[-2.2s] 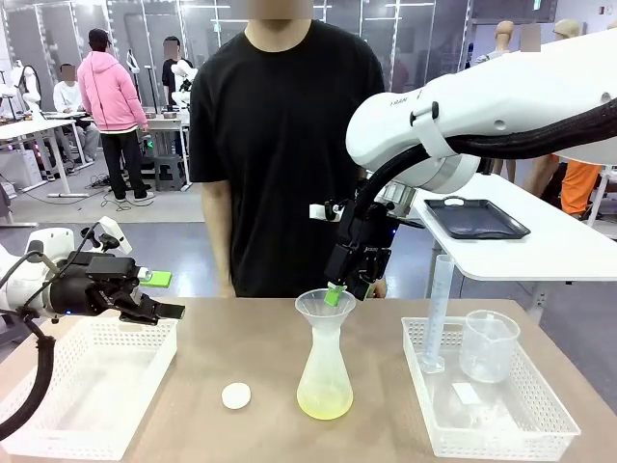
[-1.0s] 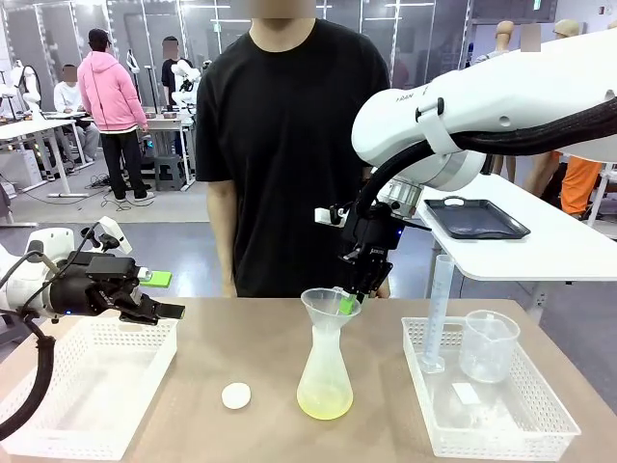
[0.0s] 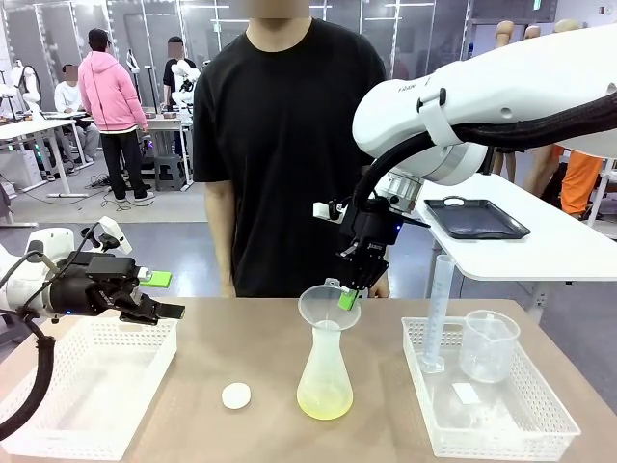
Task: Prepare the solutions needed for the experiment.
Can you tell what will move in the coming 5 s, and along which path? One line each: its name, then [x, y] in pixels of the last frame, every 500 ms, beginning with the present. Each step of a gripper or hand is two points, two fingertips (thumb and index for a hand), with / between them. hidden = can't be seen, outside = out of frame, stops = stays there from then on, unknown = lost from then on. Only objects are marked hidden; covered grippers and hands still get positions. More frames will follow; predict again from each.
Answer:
clear plastic funnel: [329, 311] [327, 305] [323, 297] [331, 286] [344, 273] [355, 260] [387, 268] [454, 296] [477, 322] [480, 350] [478, 364]
conical flask with yellow liquid: [325, 376] [325, 376] [325, 376] [325, 376] [325, 376] [325, 376] [325, 376] [325, 376] [325, 376] [314, 355] [308, 332]
hand on the right: [371, 294]/[378, 300] [371, 294]/[378, 300] [371, 294]/[378, 300] [371, 294]/[378, 300] [370, 294]/[377, 300] [364, 293]/[373, 299] [347, 291]/[362, 303] [326, 312]/[354, 335] [316, 325]/[342, 347] [314, 306]/[326, 329] [312, 281]/[313, 304]
robot's right gripper: [345, 308]/[344, 308] [344, 301]/[342, 301] [341, 292]/[339, 292] [349, 283]/[347, 283] [365, 265]/[363, 265] [371, 254]/[369, 254] [411, 262]/[410, 262] [487, 299]/[486, 298] [505, 316]/[503, 315] [500, 356]/[498, 356] [501, 373]/[499, 373]

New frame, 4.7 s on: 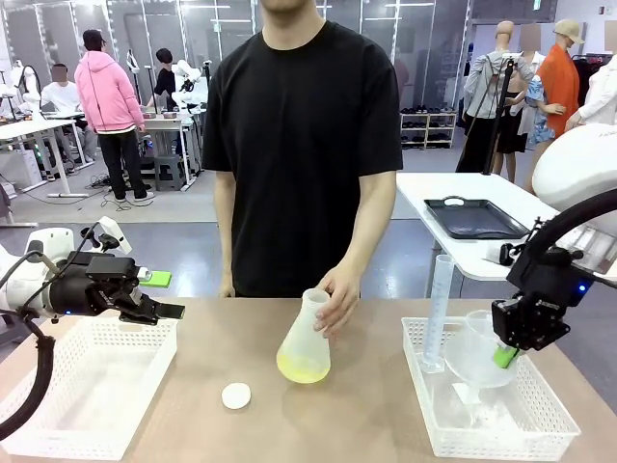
clear plastic funnel: [479, 362] [477, 366] [473, 387] [471, 391] [471, 386] stops
conical flask with yellow liquid: [307, 341] [308, 325] [311, 297] [320, 284] [303, 280] [277, 276] [279, 278] [289, 282] [288, 323] [283, 361] [282, 371]
white screw cap: [236, 395] [236, 395] [236, 395] [258, 357] [275, 281] [273, 232] [276, 235] [289, 238] [286, 276] [282, 314] [281, 326]
hand on the left: [232, 299]/[227, 310] [231, 299]/[226, 310] [244, 344]/[232, 363] [267, 335]/[256, 356] [275, 272]/[276, 282] [279, 223]/[269, 229] [288, 224]/[268, 237] [291, 231]/[285, 246] [293, 268]/[282, 285] [291, 304]/[276, 325] [258, 302]/[246, 317]
hand on the right: [314, 291]/[319, 315] [310, 275]/[309, 296] [314, 249]/[316, 267] [317, 241]/[324, 256] [300, 238]/[300, 251] [278, 235]/[269, 248] [282, 235]/[274, 251] [298, 233]/[289, 254] [337, 259]/[341, 271] [362, 274]/[363, 280] [356, 282]/[357, 287]
robot's right gripper: [501, 366]/[499, 366] [503, 371]/[494, 369] [506, 366]/[487, 360] [509, 367]/[484, 358] [509, 368]/[484, 358] [492, 343]/[469, 332] [463, 293]/[445, 273] [452, 288]/[444, 263] [459, 298]/[458, 271] [458, 294]/[459, 255] [456, 296]/[456, 257]

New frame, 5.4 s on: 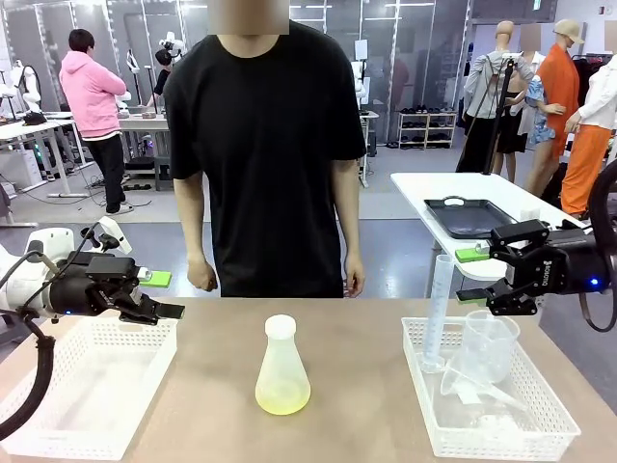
clear plastic funnel: [470, 384] [470, 384] [470, 384] [470, 384] [470, 384] [469, 373] [460, 318] [452, 262] [449, 215] [465, 207] [472, 214]
white plastic basket: [485, 388] [485, 388] [485, 388] [485, 388] [485, 388] [482, 376] [469, 319] [457, 261] [450, 213] [466, 204] [474, 212]
clear graduated cylinder: [438, 314] [438, 314] [438, 314] [438, 314] [438, 314] [436, 306] [429, 261] [422, 217] [421, 179] [443, 174] [454, 182]
clear plastic beaker: [489, 346] [489, 346] [489, 346] [489, 346] [489, 346] [486, 336] [471, 287] [457, 238] [449, 196] [468, 189] [478, 198]
hand on the left: [216, 286]/[209, 289] [222, 301]/[214, 309] [248, 298]/[239, 307] [318, 326]/[313, 340] [413, 378]/[417, 402] [487, 406]/[497, 435] [474, 339]/[481, 360] [461, 272]/[466, 285] [454, 215]/[456, 223] [471, 205]/[469, 219] [483, 212]/[479, 225]
hand on the right: [348, 290]/[350, 295] [358, 279]/[356, 286] [369, 268]/[367, 274] [385, 276]/[390, 282] [404, 295]/[421, 302] [419, 302]/[444, 310] [417, 262]/[436, 270] [414, 221]/[428, 230] [417, 186]/[427, 195] [437, 179]/[447, 188] [448, 188]/[457, 194]
robot's left gripper: [172, 283]/[185, 311] [172, 283]/[185, 311] [172, 283]/[185, 311] [166, 277]/[180, 297] [158, 309]/[169, 294] [168, 327]/[171, 299] [167, 325]/[171, 297] [167, 325]/[171, 297] [163, 333]/[172, 300] [185, 343]/[198, 307] [207, 357]/[222, 320]

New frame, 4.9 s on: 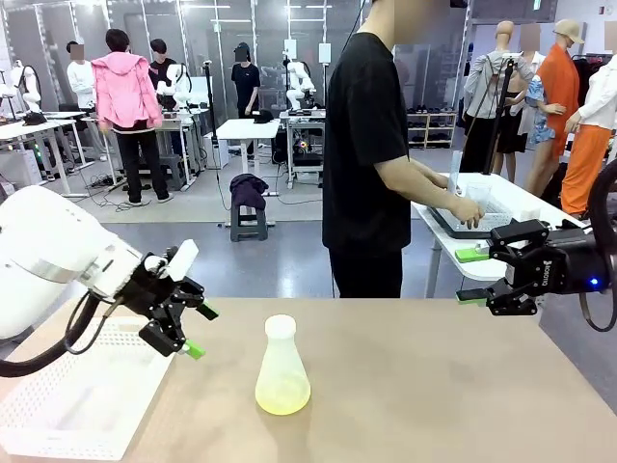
hand on the left: [482, 211]/[478, 225] [485, 213]/[480, 227] [488, 214]/[483, 226] [492, 215]/[486, 226] [495, 216]/[490, 225] stops
robot's left gripper: [201, 355]/[216, 318] [226, 367]/[239, 332] [256, 359]/[263, 327] [273, 368]/[281, 338] [276, 364]/[286, 335] [280, 372]/[292, 343] [288, 365]/[298, 338] [290, 363]/[301, 336] [301, 357]/[307, 339] [310, 350]/[312, 345] [313, 346]/[315, 341]

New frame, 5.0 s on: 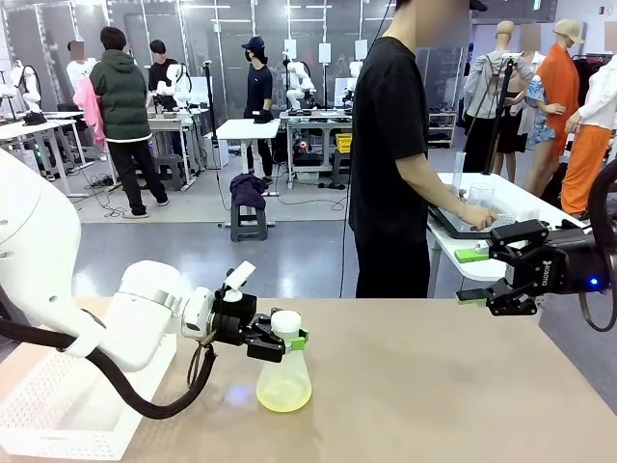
conical flask with yellow liquid: [284, 367] [280, 366] [259, 331] [189, 299] [105, 293] [72, 320] [79, 346] [85, 359] [87, 367] [87, 374] [86, 376]
white screw cap: [285, 322] [283, 320] [263, 287] [188, 253] [98, 245] [59, 273] [66, 301] [73, 315] [76, 324] [76, 330] [74, 334]
robot's left gripper: [313, 346]/[315, 341] [309, 345]/[312, 338] [289, 313]/[293, 304] [211, 279]/[217, 271] [120, 270]/[128, 262] [90, 298]/[98, 290] [98, 327]/[105, 318] [102, 335]/[110, 326] [106, 344]/[113, 335] [104, 354]/[111, 345] [92, 363]/[112, 341]

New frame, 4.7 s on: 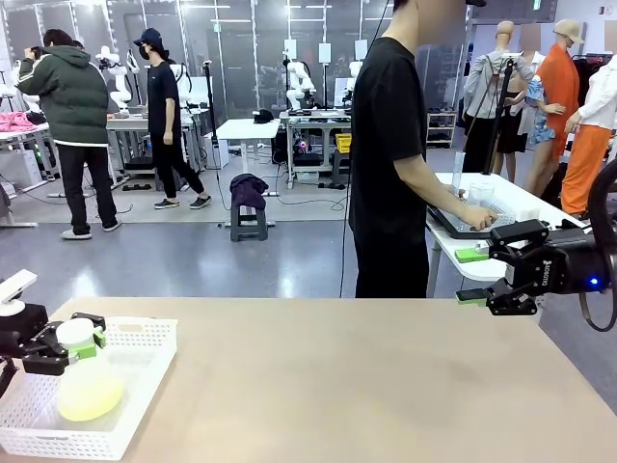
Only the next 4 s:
robot's left gripper: [101, 356]/[111, 344] [86, 369]/[112, 340] [74, 376]/[104, 343] [75, 376]/[106, 343] [76, 376]/[106, 343] [52, 372]/[81, 340] [15, 357]/[43, 332] outside/[21, 315] outside/[12, 322]

